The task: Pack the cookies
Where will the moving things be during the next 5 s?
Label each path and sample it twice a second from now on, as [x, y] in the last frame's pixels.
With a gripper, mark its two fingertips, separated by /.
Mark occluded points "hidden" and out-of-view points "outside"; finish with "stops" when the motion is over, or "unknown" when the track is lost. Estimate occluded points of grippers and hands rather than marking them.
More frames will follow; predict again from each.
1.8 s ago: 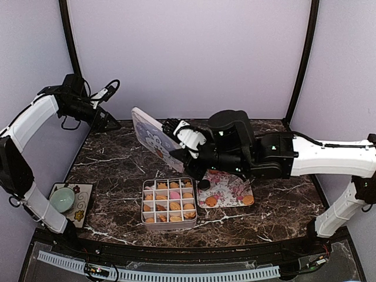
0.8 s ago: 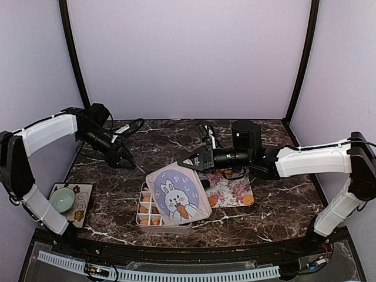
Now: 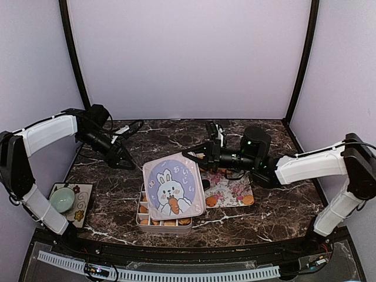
pink tin lid with bunny picture: [173, 187] [165, 192] [168, 193] [172, 193] [174, 196] [171, 200] [166, 201] stops
robot's left gripper: [131, 159]/[135, 168] [130, 167]/[134, 175] [135, 185]/[139, 194] [136, 189]/[139, 198] [136, 186]/[139, 196] [140, 186]/[144, 197] stops
robot's right gripper: [183, 153]/[183, 154] [178, 161]/[177, 163] [182, 165]/[182, 169] [184, 166]/[187, 174] [188, 176]/[198, 182] [180, 179]/[193, 183] [179, 186]/[193, 187] [183, 185]/[197, 185] [183, 194]/[195, 192] [181, 195]/[194, 193] [180, 196]/[192, 193]

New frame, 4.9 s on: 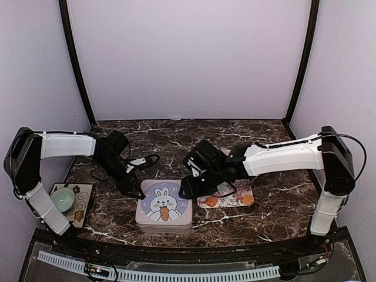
robot's left gripper: [140, 189]/[143, 198] [139, 188]/[143, 198] [140, 188]/[143, 198] [140, 190]/[144, 198] [140, 194]/[143, 200] [140, 194]/[144, 201] [138, 191]/[142, 198] [130, 185]/[134, 192] [118, 161]/[123, 165] [114, 152]/[122, 154] [111, 148]/[122, 151]
robot's right gripper: [180, 196]/[193, 193] [180, 198]/[192, 195] [185, 206]/[194, 204] [180, 195]/[190, 193] [167, 185]/[175, 183] [150, 213]/[155, 210] [151, 214]/[157, 209] [145, 211]/[150, 205] [135, 218]/[140, 213] [136, 213]/[151, 198] [201, 117]/[225, 115]

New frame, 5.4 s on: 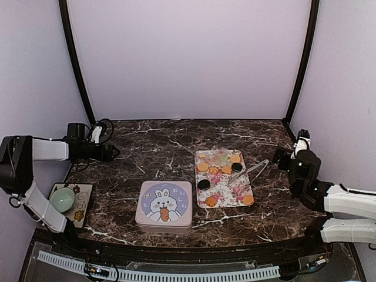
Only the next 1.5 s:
robot's left gripper: [104, 149]/[119, 152] [97, 152]/[114, 156] [89, 152]/[108, 155] [88, 150]/[107, 153]
robot's right gripper: [279, 144]/[302, 148] [299, 149]/[320, 157] [293, 148]/[313, 153] [290, 146]/[310, 150]

